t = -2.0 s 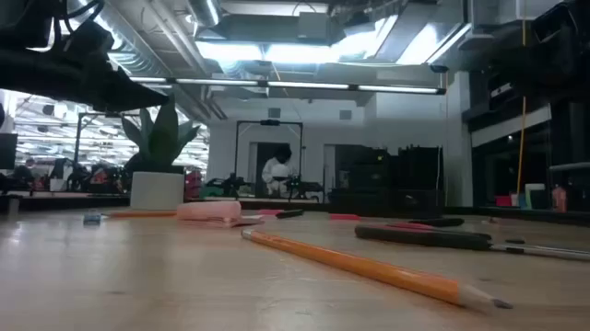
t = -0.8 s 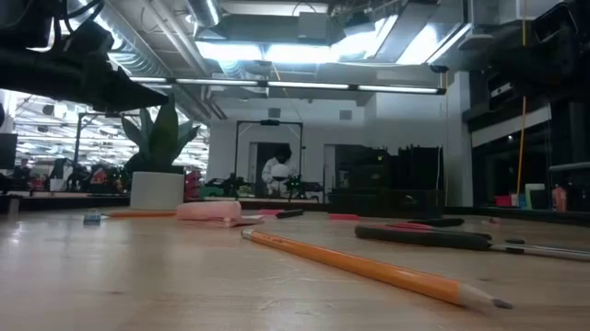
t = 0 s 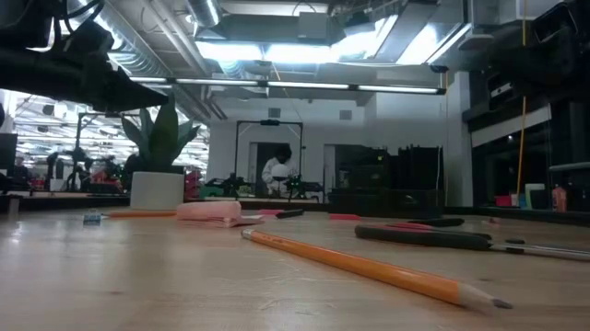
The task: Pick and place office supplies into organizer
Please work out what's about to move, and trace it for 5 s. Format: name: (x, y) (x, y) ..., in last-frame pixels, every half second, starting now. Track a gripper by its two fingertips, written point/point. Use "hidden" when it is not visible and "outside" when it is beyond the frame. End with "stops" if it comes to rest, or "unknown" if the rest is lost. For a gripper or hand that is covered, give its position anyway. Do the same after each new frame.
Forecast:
robot's left gripper: (168, 102)/(168, 102) (168, 102)/(168, 102) (168, 102)/(168, 102) (168, 102)/(168, 102) (168, 102)/(168, 102) (168, 102)/(168, 102) (168, 102)/(168, 102) (169, 98)/(169, 98) (166, 94)/(166, 93) (174, 81)/(174, 81) (184, 73)/(184, 73)
robot's right gripper: (493, 57)/(492, 58) (493, 57)/(492, 58) (493, 57)/(491, 58) (493, 57)/(492, 58) (493, 57)/(492, 58) (493, 55)/(492, 56) (493, 55)/(491, 56) (477, 67)/(476, 67) (465, 76)/(464, 77) (453, 102)/(453, 102) (461, 146)/(461, 146)

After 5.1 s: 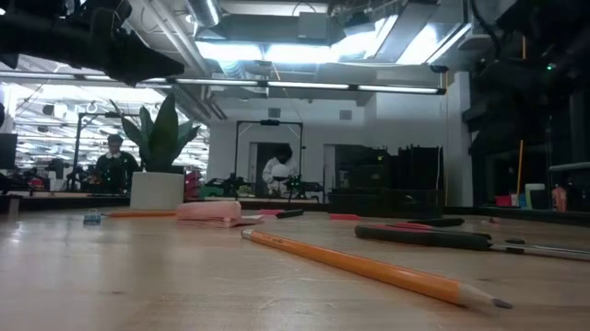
robot's left gripper: (184, 71)/(184, 71) (184, 75)/(184, 75) (184, 75)/(184, 75) (184, 76)/(184, 76) (184, 76)/(184, 76) (182, 83)/(182, 83) stops
robot's right gripper: (472, 156)/(472, 156) (489, 178)/(490, 178) (501, 187)/(503, 187) (497, 188)/(505, 186) (486, 200)/(496, 198) (483, 202)/(492, 200) (482, 202)/(492, 200) (483, 213)/(493, 212) (484, 213)/(493, 211) (487, 216)/(497, 214) (487, 224)/(498, 222)

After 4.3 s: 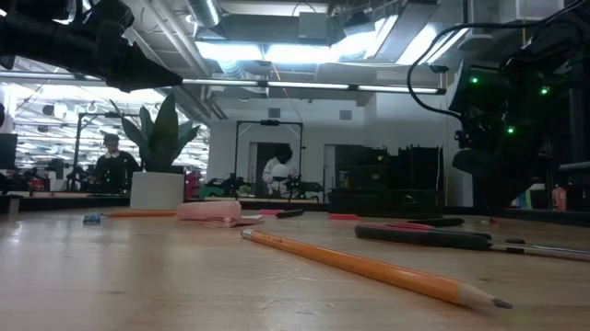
small red binder clip: (491, 221) (491, 221) (491, 221) (491, 221) (491, 221) (491, 221) (489, 220) (460, 194) (419, 154) (381, 126) (363, 141)
robot's right gripper: (484, 213)/(493, 211) (486, 221)/(496, 220) (482, 221)/(492, 220) (486, 221)/(493, 220) (487, 221)/(492, 221) (486, 221)/(489, 221) (481, 219)/(485, 219) (454, 192)/(457, 192) (415, 151)/(417, 151) (380, 120)/(382, 122) (356, 138)/(358, 138)

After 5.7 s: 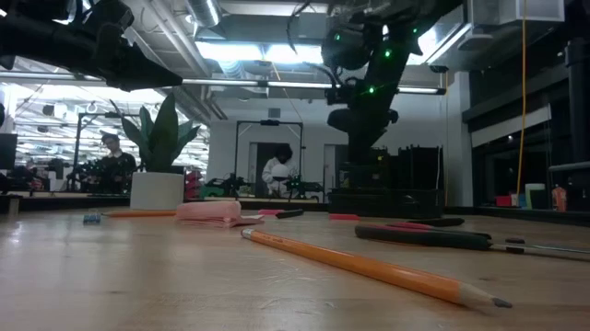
small red binder clip: (358, 170) (360, 187) (360, 196) (360, 198) hidden hidden hidden hidden hidden hidden hidden
robot's right gripper: (352, 162)/(354, 161) (354, 178)/(357, 177) (354, 187)/(357, 186) (354, 189)/(357, 188) (352, 193)/(355, 191) (351, 191)/(354, 190) (350, 192)/(355, 189) (349, 193)/(356, 188) (353, 194)/(359, 189) (348, 181)/(354, 177) (354, 180)/(356, 179)

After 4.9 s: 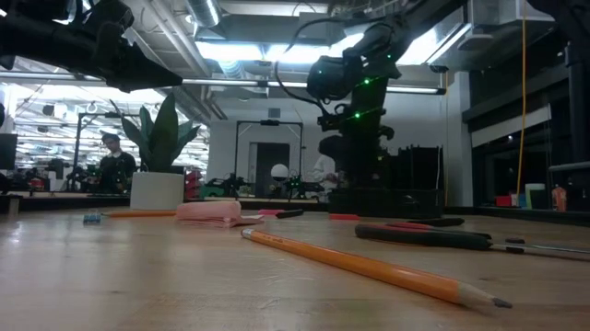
robot's left gripper: (182, 84)/(182, 84) (182, 84)/(182, 84) (182, 84)/(182, 84) (182, 84)/(182, 84) (182, 84)/(182, 84) (182, 84)/(182, 84) (182, 84)/(182, 84) (181, 88)/(181, 87) (178, 96)/(178, 96) stops
robot's right gripper: (353, 181)/(356, 179) (356, 181)/(359, 180) (353, 183)/(362, 178) (351, 184)/(363, 177) (358, 182)/(361, 180) (355, 184)/(364, 178) (357, 187)/(365, 180) (353, 167)/(356, 162) (352, 165)/(351, 161) stops

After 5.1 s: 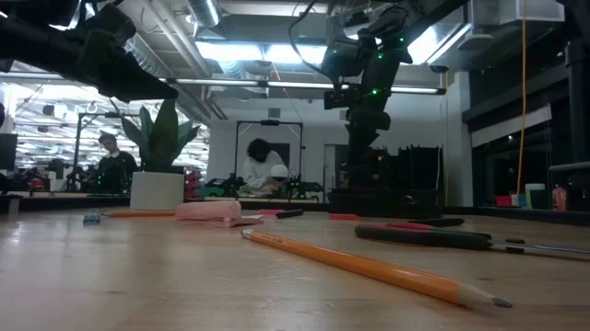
robot's left gripper: (177, 97)/(177, 97) (177, 97)/(177, 97) (177, 97)/(177, 97) (177, 97)/(177, 97) (177, 97)/(177, 97) (177, 97)/(177, 97) (177, 97)/(177, 97) (177, 96)/(177, 96) (178, 95)/(177, 94) (178, 87)/(178, 87) (190, 106)/(190, 106)
robot's right gripper: (349, 164)/(349, 163) (352, 174)/(352, 171) (362, 200)/(361, 192) (358, 200)/(356, 192) (339, 196)/(338, 188) (332, 193)/(330, 185) (327, 158)/(328, 153) (333, 158)/(333, 158) (346, 127)/(346, 127) (358, 134)/(358, 135) (359, 118)/(359, 119)

